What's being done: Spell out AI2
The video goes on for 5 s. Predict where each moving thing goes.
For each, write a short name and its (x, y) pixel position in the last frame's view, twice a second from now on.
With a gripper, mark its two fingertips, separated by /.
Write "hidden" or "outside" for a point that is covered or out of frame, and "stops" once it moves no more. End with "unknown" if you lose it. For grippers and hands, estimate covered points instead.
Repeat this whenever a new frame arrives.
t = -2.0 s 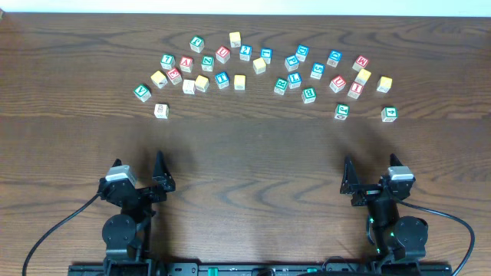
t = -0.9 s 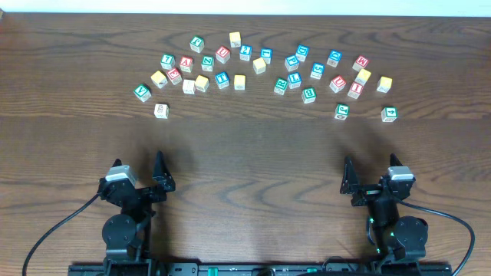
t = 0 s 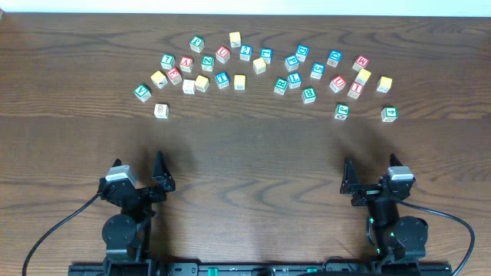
robot's left gripper: (120, 161)/(158, 153) (120, 161)/(158, 153) (121, 160)/(159, 153) (129, 156)/(168, 153) (140, 106)/(179, 109) (149, 70)/(186, 72) (145, 47)/(184, 50) (142, 29)/(182, 33) (156, 34)/(186, 38) (174, 46)/(194, 48) (174, 50)/(194, 52)

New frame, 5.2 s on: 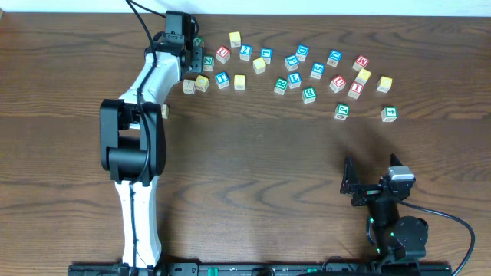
robot's left gripper: (176, 56)/(195, 58) (179, 60)/(194, 61) (182, 60)/(191, 61) (181, 59)/(190, 59) (184, 49)/(194, 50) (214, 96)/(225, 97) (219, 114)/(228, 114) (225, 117)/(234, 117) (227, 116)/(236, 116) (223, 116)/(236, 116) (221, 118)/(237, 118)

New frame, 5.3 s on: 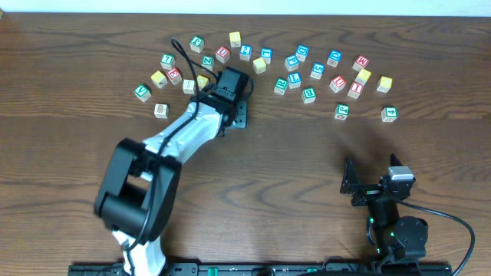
robot's left gripper: (220, 112)/(239, 114) (209, 103)/(235, 106) (188, 79)/(219, 78) (167, 59)/(202, 54) (166, 66)/(203, 60) stops
robot's right gripper: (347, 157)/(388, 155) (347, 157)/(388, 155) (352, 152)/(394, 149) (360, 127)/(408, 122) (350, 69)/(396, 61) (357, 51)/(394, 49) (364, 63)/(397, 67) (367, 66)/(384, 73) (351, 70)/(367, 75) (351, 80)/(363, 83) (351, 85)/(365, 89)

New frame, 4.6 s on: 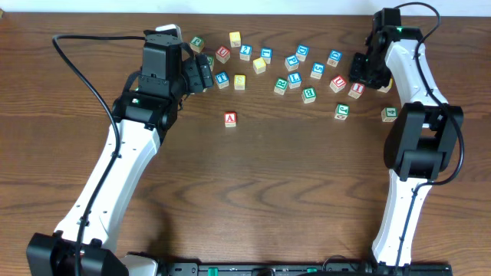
red letter I block: (355, 90) (354, 92) (354, 93) (353, 91) (341, 81) hidden hidden (247, 114) (246, 117) stops
robot's left gripper: (166, 66)/(203, 60) (166, 66)/(203, 60) (166, 66)/(203, 60) (166, 66)/(203, 60) (166, 66)/(203, 60) (161, 70)/(197, 63) (154, 73)/(190, 65) stops
robot's right gripper: (352, 80)/(363, 84) (351, 86)/(365, 89) (347, 93)/(357, 94) (350, 96)/(357, 97) (337, 81)/(344, 82) (278, 91)/(285, 90) (246, 107)/(253, 107) (242, 114)/(249, 113) (242, 122)/(249, 121) stops

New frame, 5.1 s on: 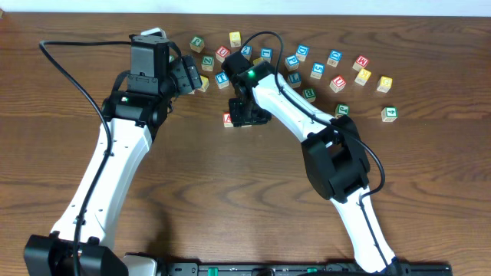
robot's left gripper: (154, 73)/(190, 64) (154, 73)/(190, 64) (154, 73)/(190, 64) (154, 73)/(190, 64) (154, 73)/(190, 64) (154, 74)/(190, 65) (153, 74)/(191, 64) (153, 74)/(191, 64) (154, 76)/(193, 70) (142, 88)/(181, 82) (126, 100)/(164, 91)
robot's right gripper: (239, 124)/(253, 123) (240, 120)/(254, 118) (254, 75)/(269, 75) (263, 55)/(280, 55) (256, 54)/(273, 54) (281, 51)/(299, 52) (299, 49)/(317, 52) (297, 50)/(315, 52) (290, 48)/(308, 50) (237, 31)/(257, 30) (238, 47)/(255, 47)

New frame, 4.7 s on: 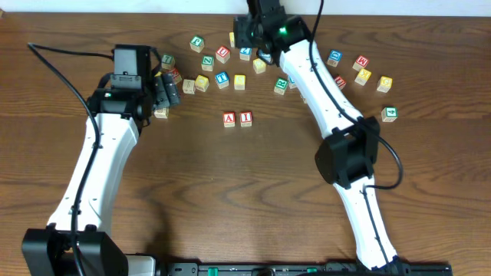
blue number 2 block: (245, 53) hidden hidden hidden hidden hidden (265, 62) (271, 93) (265, 111) (263, 118) (262, 119)
robot's right gripper: (237, 32)/(254, 32) (239, 45)/(255, 45) (238, 46)/(253, 46) (239, 45)/(250, 45) (242, 45)/(249, 45) (245, 48)/(252, 49) (261, 46)/(269, 46) (265, 87)/(272, 87) (257, 107)/(265, 106) stops

